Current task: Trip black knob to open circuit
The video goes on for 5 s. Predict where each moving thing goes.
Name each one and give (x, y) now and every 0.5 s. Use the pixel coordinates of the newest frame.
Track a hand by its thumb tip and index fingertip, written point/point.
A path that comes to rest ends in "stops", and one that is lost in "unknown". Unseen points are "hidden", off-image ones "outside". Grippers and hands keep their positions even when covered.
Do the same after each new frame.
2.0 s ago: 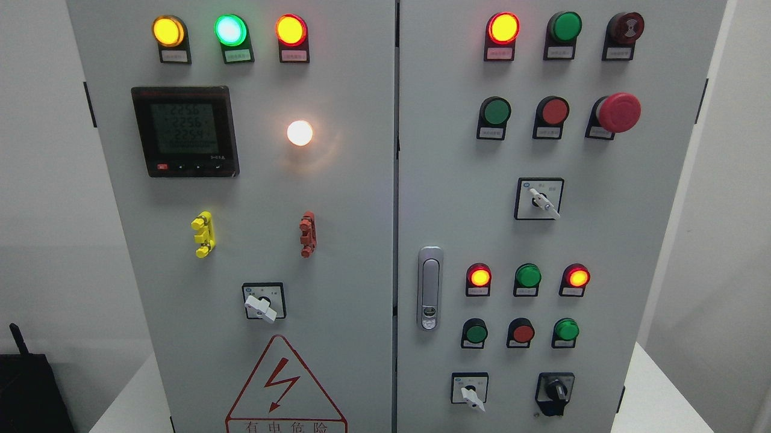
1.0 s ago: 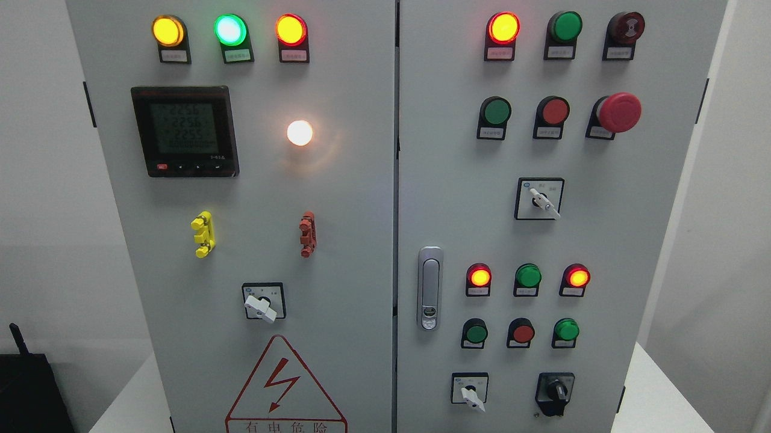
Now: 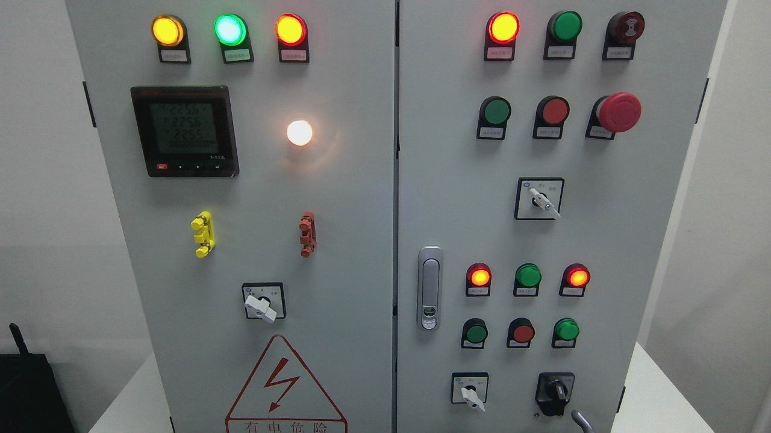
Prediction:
robot hand: (561, 432)/(575, 414) (559, 432)/(572, 410) (554, 432)/(566, 408) (551, 432)/(563, 409) (548, 432)/(560, 410) (545, 432)/(557, 410) stops

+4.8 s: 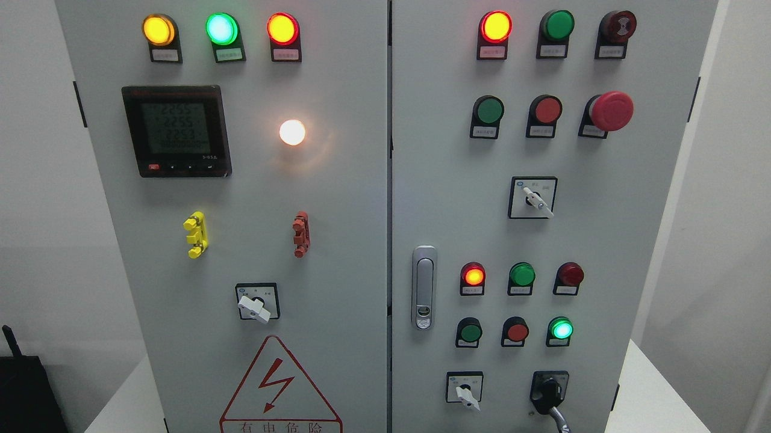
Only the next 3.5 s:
robot hand: (540, 432)/(552, 409) (540, 432)/(552, 409) (543, 432)/(555, 409) (549, 432)/(560, 406) (554, 432)/(565, 406) (559, 432)/(570, 414) (567, 432)/(579, 423) outside

